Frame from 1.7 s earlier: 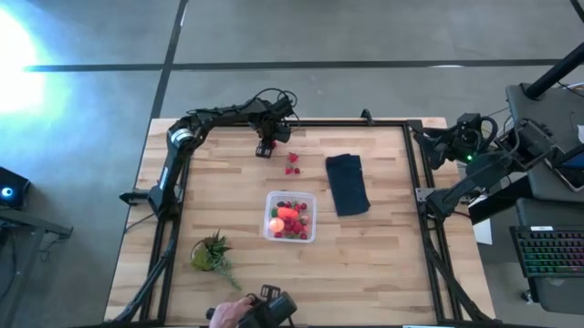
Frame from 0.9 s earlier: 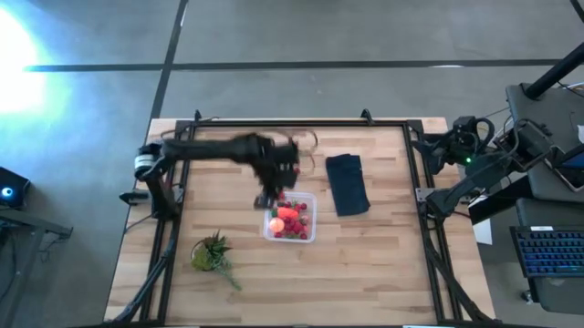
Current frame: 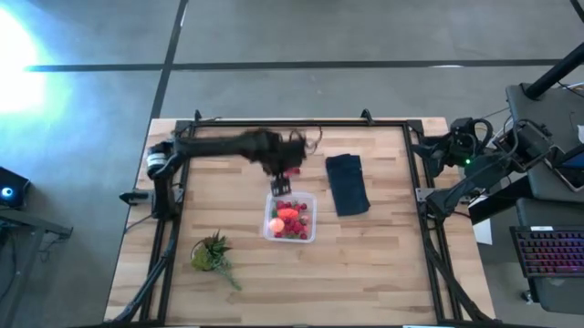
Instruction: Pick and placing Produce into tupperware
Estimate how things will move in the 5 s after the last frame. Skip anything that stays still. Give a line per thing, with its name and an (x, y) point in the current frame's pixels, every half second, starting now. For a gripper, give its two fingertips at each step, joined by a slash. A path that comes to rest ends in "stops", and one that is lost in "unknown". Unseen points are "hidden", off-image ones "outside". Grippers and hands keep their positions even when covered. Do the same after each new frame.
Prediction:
red strawberry: hidden (293, 158) (293, 158) (293, 158) (294, 162) (298, 181) (303, 201) (306, 213) stops
robot's left gripper: (280, 170)/(283, 184) (286, 150)/(295, 155) (291, 153)/(300, 157) (293, 154)/(300, 157) (297, 153)/(300, 158) (285, 193)/(288, 201) (285, 159)/(294, 170) (282, 169)/(291, 176) (290, 164)/(298, 170) (289, 166)/(294, 170) (290, 193)/(291, 201)

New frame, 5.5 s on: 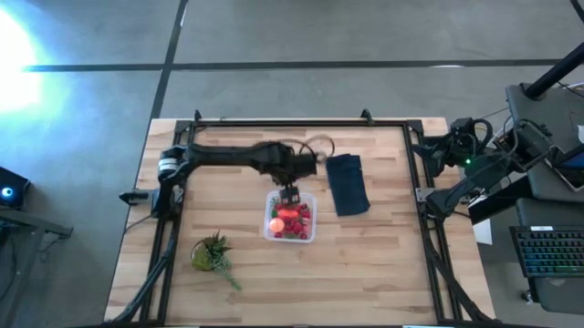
red strawberry: (288, 187) (289, 193) (290, 200) stops
robot's left gripper: (287, 175)/(290, 190) (300, 162)/(304, 173) (305, 156)/(304, 168) (300, 160)/(299, 172) (296, 162)/(296, 173) (302, 158)/(301, 169) (306, 157)/(305, 169) (302, 166)/(301, 177) (303, 165)/(303, 176) (307, 166)/(307, 172) (307, 168)/(307, 170)

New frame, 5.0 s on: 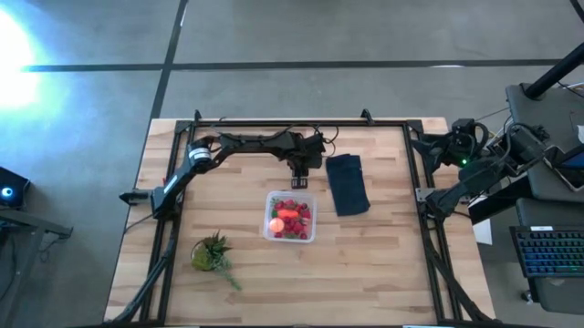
robot's left gripper: (307, 168)/(307, 170) (304, 166)/(304, 168) (292, 189)/(292, 191) (278, 216)/(280, 225) (271, 200)/(273, 215) (267, 176)/(267, 191) (263, 192)/(258, 206) (230, 182)/(223, 196) (215, 182)/(207, 196) (220, 188)/(214, 201) (225, 188)/(221, 201)
robot's right gripper: (410, 141)/(419, 135) (409, 143)/(418, 137) (408, 147)/(417, 140) (407, 151)/(416, 144) (407, 151)/(416, 143) (403, 168)/(410, 160) (390, 170)/(393, 159) (397, 169)/(398, 158) (415, 158)/(414, 146) (427, 154)/(425, 140) (419, 166)/(416, 153)

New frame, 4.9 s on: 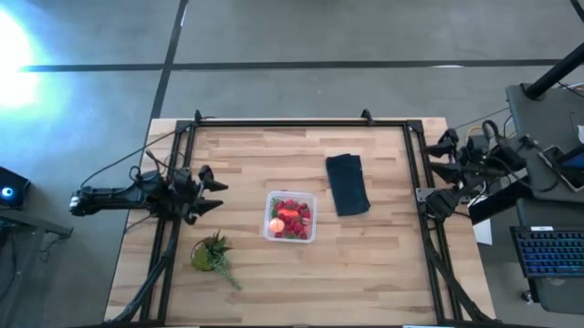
robot's right gripper: (425, 162)/(421, 149) (402, 180)/(400, 166) (389, 189)/(387, 176) (385, 186)/(382, 175) (365, 171)/(363, 161) (361, 178)/(359, 168) (371, 178)/(370, 169) (377, 183)/(376, 173) (374, 184)/(374, 173) stops

